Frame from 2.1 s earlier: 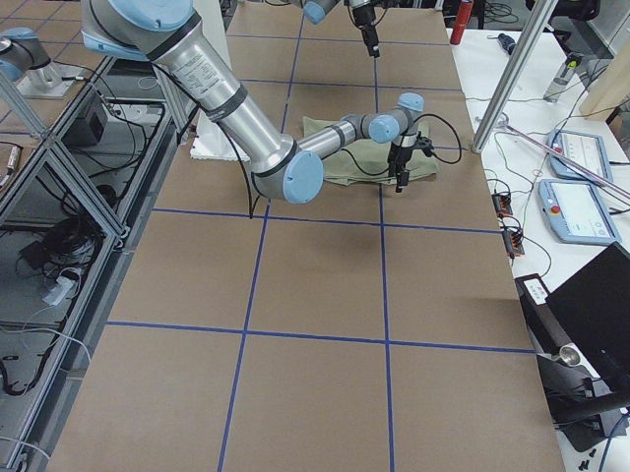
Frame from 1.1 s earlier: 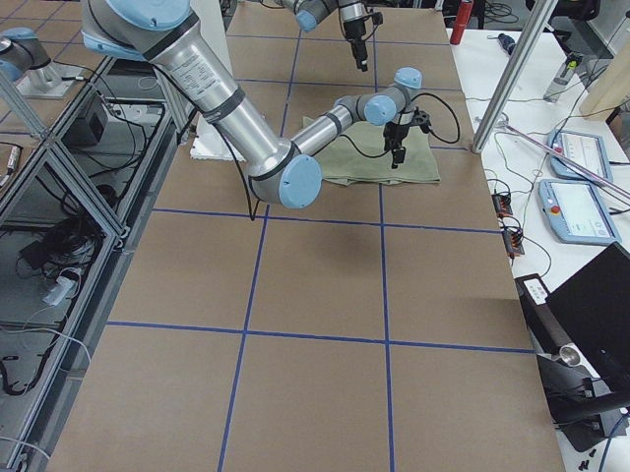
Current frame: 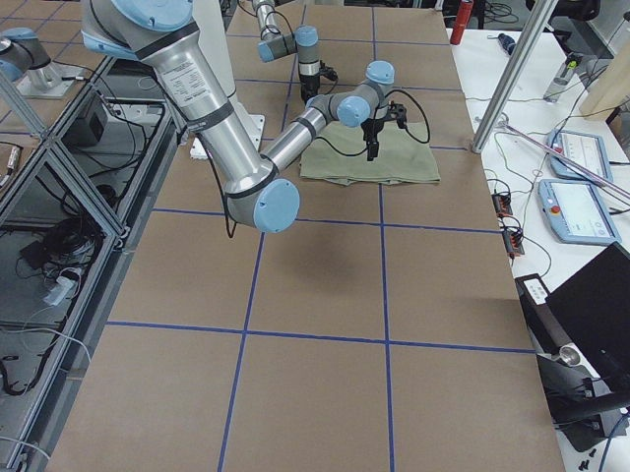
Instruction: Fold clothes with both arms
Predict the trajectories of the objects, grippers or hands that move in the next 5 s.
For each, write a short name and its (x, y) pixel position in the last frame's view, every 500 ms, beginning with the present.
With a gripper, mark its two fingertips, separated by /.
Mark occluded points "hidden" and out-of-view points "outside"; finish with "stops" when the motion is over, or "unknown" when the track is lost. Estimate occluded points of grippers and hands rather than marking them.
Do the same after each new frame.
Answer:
robot's right gripper: (366, 142)/(369, 160) (365, 142)/(369, 161) (365, 142)/(369, 161) (366, 142)/(370, 161) (367, 142)/(371, 161) (368, 143)/(372, 161) (366, 146)/(369, 165) (351, 148)/(349, 167) (338, 147)/(330, 165) (324, 151)/(314, 167) (315, 156)/(304, 171)

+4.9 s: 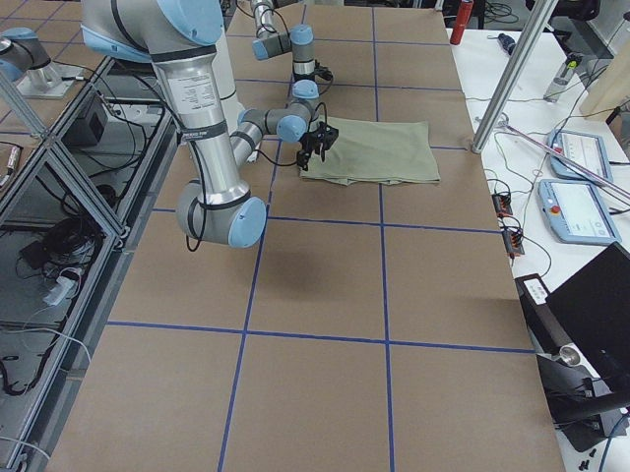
olive green garment: (368, 151) (368, 151) (368, 151) (368, 151) (369, 151) (369, 151) (369, 151) (369, 151) (366, 150) (355, 149) (344, 147)
robot's left gripper: (307, 120)/(308, 120) (307, 120)/(308, 120) (307, 120)/(308, 120) (307, 120)/(308, 120) (307, 120)/(308, 120) (307, 120)/(308, 120) (307, 120)/(308, 120) (307, 119)/(308, 120) (307, 118)/(307, 118) (297, 119)/(297, 119) (272, 112)/(272, 112)
robot's right gripper: (315, 156)/(304, 171) (310, 159)/(299, 174) (310, 159)/(300, 174) (311, 160)/(300, 175) (310, 161)/(299, 176) (310, 162)/(299, 176) (306, 169)/(303, 173) (306, 167)/(305, 169) (308, 163)/(307, 164) (300, 156)/(299, 158) (284, 145)/(283, 147)

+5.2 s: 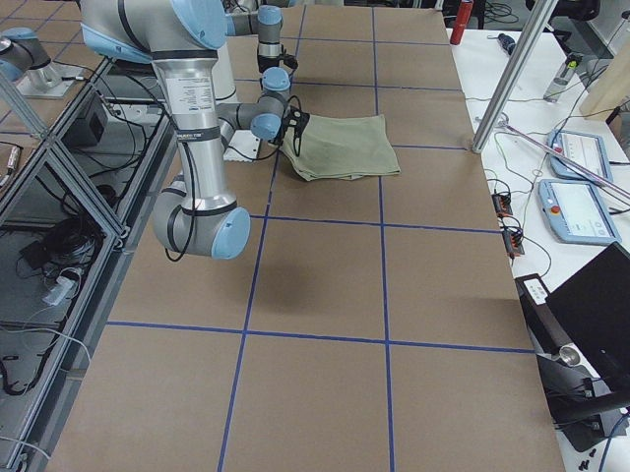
olive green garment: (340, 147) (344, 147) (349, 146) (353, 145) (357, 144) stops
robot's left gripper: (268, 108)/(268, 108) (290, 104)/(290, 104) (317, 101)/(318, 102) (338, 102)/(339, 102) (357, 106)/(357, 106) (368, 109)/(368, 109) (374, 108)/(374, 108) (395, 92)/(406, 95) (401, 80)/(413, 85) (406, 61)/(417, 66) (407, 57)/(418, 63)
robot's right gripper: (281, 143)/(280, 145) (298, 139)/(298, 141) (327, 132)/(326, 133) (353, 135)/(352, 136) (369, 136)/(368, 138) (378, 139)/(377, 141) (381, 142)/(380, 144) (402, 148)/(393, 160) (404, 136)/(394, 153) (379, 124)/(372, 141) (361, 127)/(360, 143)

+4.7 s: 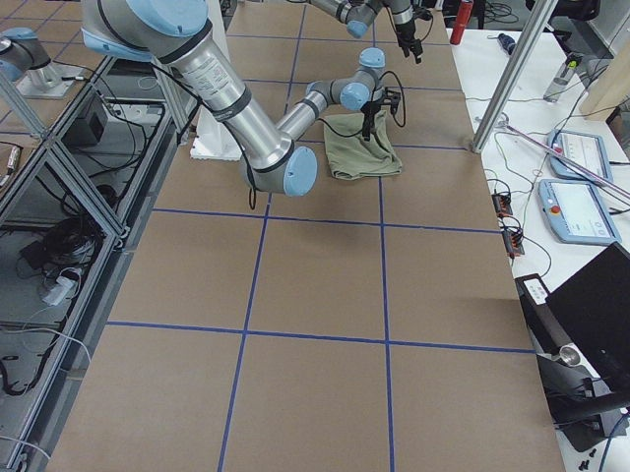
robot's left gripper: (407, 58)/(417, 64) (408, 56)/(418, 62) (408, 55)/(419, 61) (409, 53)/(420, 59) (411, 50)/(422, 56) (411, 50)/(420, 56) (411, 27)/(414, 35) (406, 5)/(403, 16) outside/(380, 3) outside/(371, 5) outside/(360, 5)
robot's right gripper: (372, 124)/(367, 140) (359, 129)/(358, 144) (363, 129)/(364, 144) (374, 129)/(376, 144) (389, 123)/(392, 138) (402, 114)/(405, 130) (412, 127)/(415, 145) (419, 176)/(426, 197) (408, 236)/(415, 264) (382, 267)/(386, 298) (371, 278)/(371, 311)

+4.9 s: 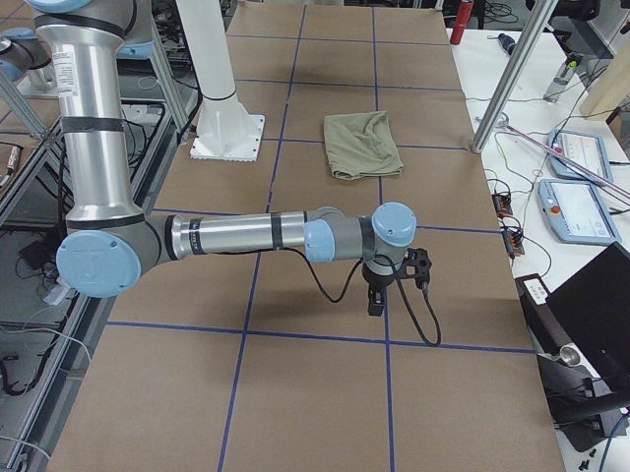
robot's left gripper: outside/(361, 5) outside/(351, 1) stops
robot's right gripper: (372, 277)/(372, 309) (369, 284)/(368, 317) (359, 288)/(355, 323) (350, 290)/(345, 324) (350, 290)/(344, 325) (350, 291)/(344, 325) (351, 290)/(345, 325) (350, 295)/(343, 329) (347, 307)/(343, 341) (339, 298)/(337, 333) (340, 295)/(338, 330)

